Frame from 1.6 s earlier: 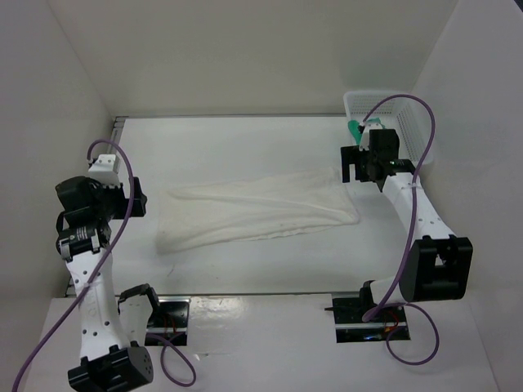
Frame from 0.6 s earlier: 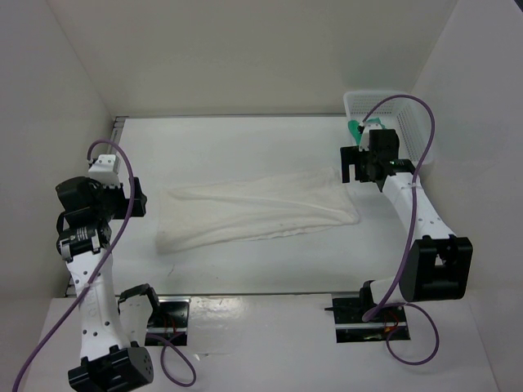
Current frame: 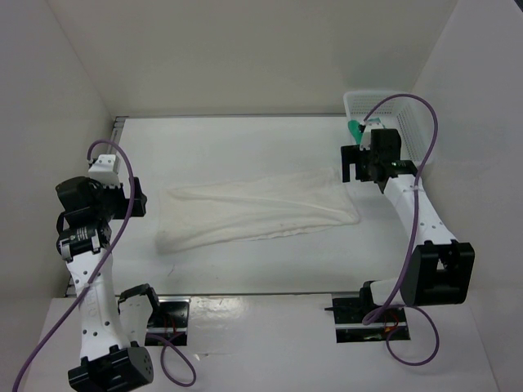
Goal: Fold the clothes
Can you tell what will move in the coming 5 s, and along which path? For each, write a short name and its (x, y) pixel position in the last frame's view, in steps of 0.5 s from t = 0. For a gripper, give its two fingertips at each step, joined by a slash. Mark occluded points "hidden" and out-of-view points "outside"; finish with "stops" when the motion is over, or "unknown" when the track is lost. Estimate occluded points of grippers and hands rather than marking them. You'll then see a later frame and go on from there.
white garment: (252, 211) (252, 211) (252, 211) (252, 211) (252, 211) (252, 211) (245, 211) (236, 211) stops
robot's left gripper: (114, 196)/(145, 196) (111, 198)/(142, 196) (126, 197)/(153, 197) (141, 202)/(164, 202) (150, 199)/(171, 199) (158, 198)/(171, 199) (159, 202)/(159, 202) (145, 205)/(146, 205) (132, 199)/(150, 200) (132, 208)/(151, 210) (131, 211)/(150, 214)
robot's right gripper: (345, 174)/(373, 171) (346, 174)/(374, 171) (338, 179)/(364, 175) (327, 187)/(351, 181) (326, 187)/(351, 181) (328, 187)/(353, 180) (328, 188)/(353, 181) (323, 191)/(347, 184) (313, 194)/(333, 187) (311, 192)/(329, 186) (309, 194)/(323, 189)

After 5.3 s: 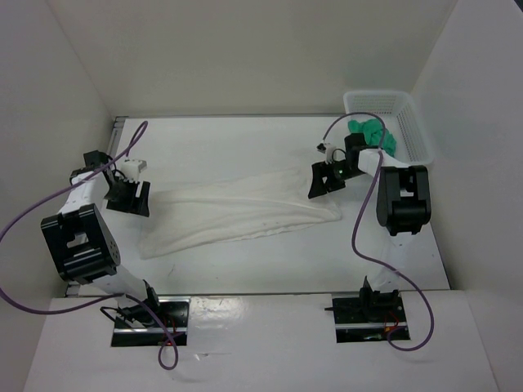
white garment: (235, 211) (234, 212) (236, 212) (253, 205) (271, 198) (256, 203) (249, 206) (242, 209) (236, 214) stops
robot's left gripper: (129, 211)/(148, 214) (128, 211)/(148, 216) (127, 211)/(147, 215) (126, 212)/(146, 217) (126, 203)/(148, 207) (133, 198)/(156, 202) (139, 198)/(161, 200) (138, 192)/(162, 194) stops
robot's right gripper: (309, 198)/(321, 194) (308, 203)/(315, 202) (309, 207)/(309, 207) (337, 177)/(337, 177) (328, 158)/(328, 158) (281, 170)/(281, 170) (256, 174)/(256, 174) (237, 192)/(237, 192) (220, 206)/(220, 206) (211, 203)/(211, 203) (198, 222)/(203, 211)

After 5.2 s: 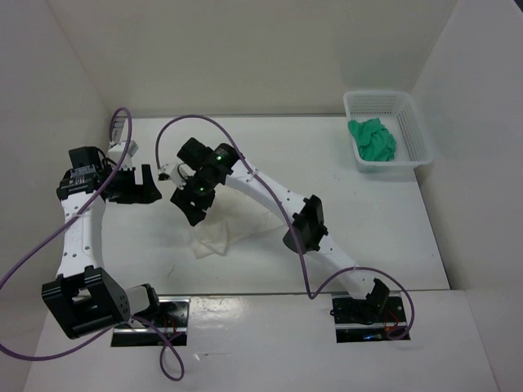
white garment: (234, 216) (235, 214) (235, 213) (234, 213) (234, 212) (232, 211) (226, 210) stops
robot's left gripper: (136, 194)/(161, 195) (145, 195)/(169, 198) (186, 200)/(209, 211) (195, 206)/(216, 220) (198, 202)/(205, 206) (187, 196)/(187, 196) (164, 193)/(174, 197) (109, 179)/(139, 179) (101, 199)/(129, 191) (100, 202)/(128, 193) (101, 204)/(128, 194)
robot's right gripper: (191, 226)/(197, 213) (229, 238)/(238, 221) (283, 176)/(299, 164) (286, 182)/(301, 169) (287, 187)/(301, 175) (287, 190)/(302, 177) (287, 191)/(301, 179) (246, 231)/(252, 211) (224, 255)/(226, 231) (203, 248)/(205, 229) (203, 255)/(204, 237)

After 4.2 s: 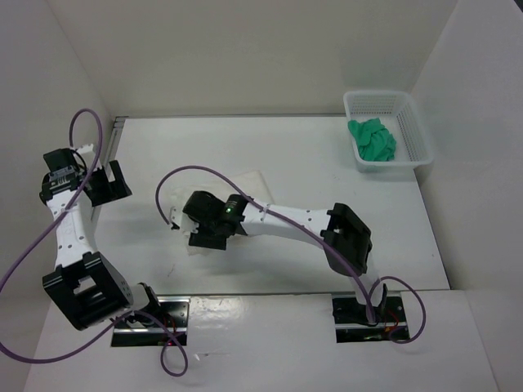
robot's left gripper: (103, 200)/(130, 192) (101, 203)/(128, 194) (101, 204)/(128, 195) (101, 205)/(128, 195) (102, 206)/(129, 196) (103, 205)/(130, 195) (104, 204)/(131, 195) (159, 204)/(183, 206) (183, 209)/(205, 218) (187, 213)/(208, 223) (187, 213)/(208, 223)
robot's right gripper: (215, 243)/(218, 223) (203, 256)/(204, 238) (203, 256)/(204, 238) (205, 245)/(205, 243) (200, 243)/(200, 243) (190, 247)/(190, 247) (188, 267)/(188, 251) (258, 176)/(270, 160) (287, 185)/(302, 170) (296, 178)/(314, 165) (298, 175)/(317, 162)

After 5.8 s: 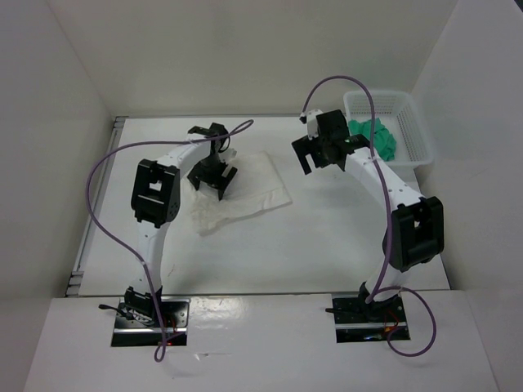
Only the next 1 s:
white garment: (235, 191) (239, 181) (239, 181)
robot's left gripper: (199, 190)/(220, 199) (196, 170)/(219, 178) (123, 184)/(153, 183)
robot's right gripper: (305, 166)/(328, 155) (317, 153)/(344, 145) (358, 168)/(389, 167)

